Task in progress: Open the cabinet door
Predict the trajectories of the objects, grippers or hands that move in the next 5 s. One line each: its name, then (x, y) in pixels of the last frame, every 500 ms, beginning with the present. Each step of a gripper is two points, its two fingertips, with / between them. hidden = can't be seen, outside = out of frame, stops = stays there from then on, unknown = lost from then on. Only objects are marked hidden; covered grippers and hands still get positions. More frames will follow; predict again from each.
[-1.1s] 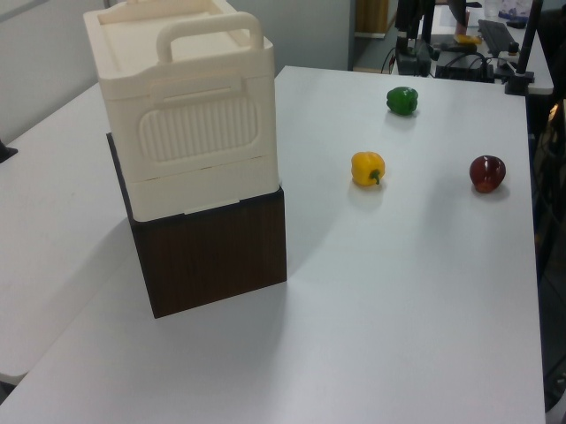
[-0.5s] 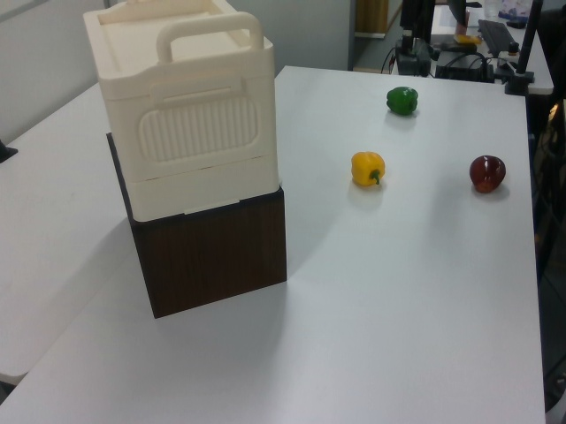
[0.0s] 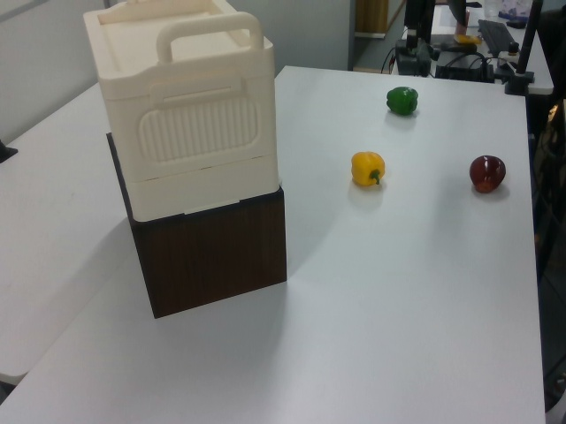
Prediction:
gripper: (422, 39)/(412, 49) (424, 41)/(415, 51) (431, 45)/(424, 54) (429, 47)/(424, 56) (429, 50)/(424, 57) (427, 53)/(422, 60) (386, 72)/(384, 77) (352, 77)/(354, 84) (316, 80)/(321, 89) (286, 86)/(289, 95) (267, 94)/(269, 104)

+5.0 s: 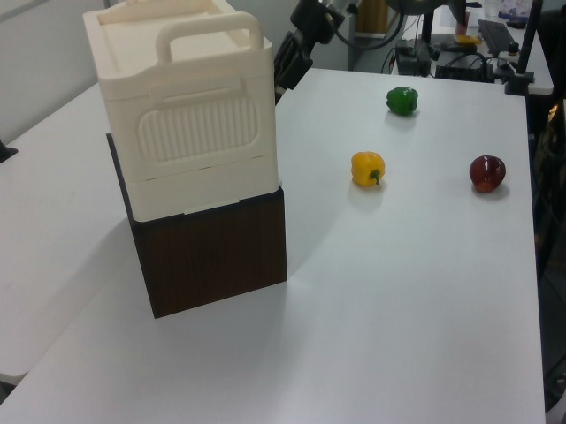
cream plastic cabinet door: hidden hidden hidden hidden hidden hidden hidden (280, 80) (295, 59) (282, 48) (283, 48)
gripper: (267, 94)/(269, 104) (282, 86)/(288, 97) (290, 90)/(299, 101) (276, 108)/(283, 119) (272, 121)/(275, 125) (272, 120)/(275, 124) (282, 119)/(284, 122) (328, 100)/(331, 102) (391, 57)/(394, 63) (427, 28)/(415, 40) (430, 27)/(420, 39)

